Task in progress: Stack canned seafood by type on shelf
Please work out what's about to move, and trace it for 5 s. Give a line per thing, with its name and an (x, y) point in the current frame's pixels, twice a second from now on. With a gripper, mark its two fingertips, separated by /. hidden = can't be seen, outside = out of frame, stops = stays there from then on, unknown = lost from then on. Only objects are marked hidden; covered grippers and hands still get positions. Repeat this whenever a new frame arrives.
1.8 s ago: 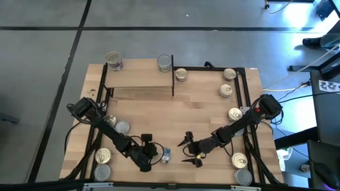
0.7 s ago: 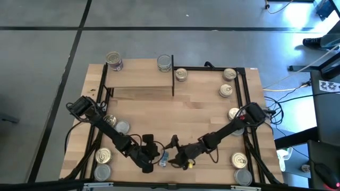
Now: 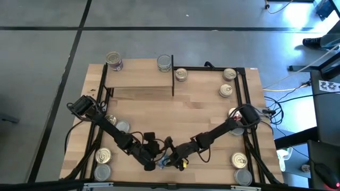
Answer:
blue-labelled pull-tab can: (164, 161) (162, 163) (166, 151) (172, 138) (172, 134) (170, 133) (168, 133) (165, 129) (153, 111) (140, 94) hidden
robot's left gripper: (162, 151)/(162, 152) (158, 149)/(158, 149) (153, 152)/(153, 152) (158, 144)/(159, 150) (165, 129)/(166, 138) (169, 127)/(169, 136) (169, 127)/(169, 137) (167, 129)/(166, 135) (154, 113)/(155, 119) (137, 90)/(139, 96) (129, 76)/(133, 82)
robot's right gripper: (166, 164)/(159, 152) (164, 165)/(159, 157) (165, 153)/(163, 147) (175, 138)/(173, 132) (176, 134)/(175, 128) (173, 134)/(173, 128) (170, 134)/(170, 127) (172, 136)/(171, 126) (189, 137)/(187, 125) stops

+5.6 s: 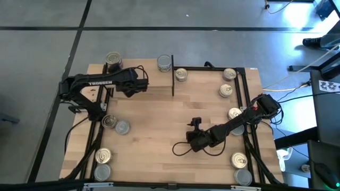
robot's left gripper: (118, 75)/(122, 80) (115, 76)/(120, 83) (117, 77)/(123, 85) (116, 77)/(122, 84) (115, 76)/(121, 83) (115, 75)/(122, 84) (115, 73)/(124, 83) (115, 72)/(123, 82) (114, 73)/(123, 83) (127, 85)/(134, 96) (128, 112)/(133, 123)

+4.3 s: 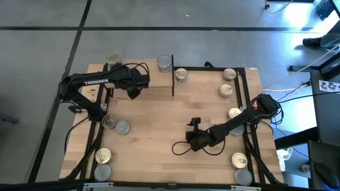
plain-lidded silver can: (122, 127) (122, 127) (122, 127) hidden hidden (148, 133) (156, 135) (160, 135) stops
robot's left gripper: (122, 75)/(130, 86) (132, 103)/(138, 116) (120, 119)/(124, 126) (121, 125)/(122, 128) (128, 128)/(128, 131) (145, 132)/(145, 133) (159, 133)/(159, 134) (153, 133)/(153, 134) (148, 137)/(148, 138) (158, 131)/(158, 136) (156, 133)/(156, 137)
robot's right gripper: (187, 138)/(187, 126) (187, 138)/(186, 126) (184, 140)/(184, 128) (184, 140)/(184, 128) (184, 140)/(184, 128) (184, 140)/(184, 128) (184, 140)/(184, 128) (182, 143)/(181, 131) (175, 142)/(175, 129) stops

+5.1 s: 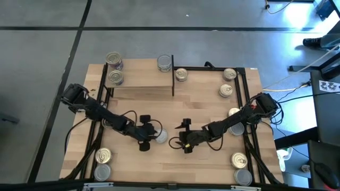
plain-lidded silver can: (161, 136) (159, 136) (158, 136) (158, 134) (157, 133) (157, 132) (161, 133) (166, 117) (165, 89) (161, 79) (162, 79)
robot's left gripper: (156, 133)/(156, 136) (154, 133)/(154, 136) (154, 132)/(154, 135) (153, 130)/(153, 134) (152, 130)/(152, 133) (152, 129)/(153, 132) (153, 129)/(153, 132) (154, 121)/(154, 124) (153, 115)/(155, 118) stops
robot's right gripper: (175, 142)/(175, 129) (172, 144)/(170, 132) (168, 145)/(163, 135) (166, 138)/(161, 130) (162, 137)/(157, 129) (161, 136)/(158, 131) (163, 136)/(161, 132) (169, 123)/(168, 119) (166, 93)/(167, 88) (162, 83)/(162, 78) (163, 84)/(164, 77)

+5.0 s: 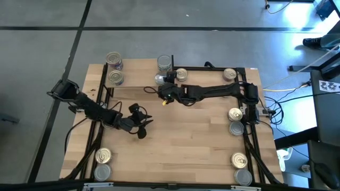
plain-lidded silver can: (236, 128) (236, 128) (236, 128) (236, 128) (236, 128) (236, 128) (236, 128) (236, 128) (227, 130) (216, 131) (200, 128)
robot's right gripper: (163, 84)/(164, 77) (164, 87)/(165, 77) (164, 84)/(166, 74) (177, 98)/(178, 87) (212, 94)/(218, 84) (223, 102)/(229, 93) (232, 128)/(237, 122) (232, 130)/(235, 127) (230, 131)/(233, 128) (209, 132)/(212, 129) (192, 128)/(194, 125)

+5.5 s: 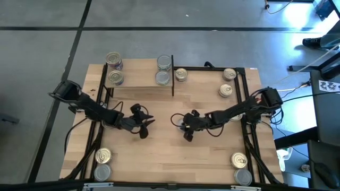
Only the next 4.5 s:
robot's left gripper: (154, 117)/(155, 120) (167, 121)/(168, 125) (180, 128)/(180, 130) (179, 127)/(179, 127) (178, 128)/(178, 128) stops
robot's right gripper: (182, 129)/(184, 126) (179, 132)/(180, 127) (192, 132)/(192, 127) (195, 130)/(195, 125) (195, 130)/(195, 125) (193, 132)/(192, 126) (190, 134)/(187, 125) (188, 131)/(184, 125) (186, 131)/(181, 125) (183, 131)/(181, 127)

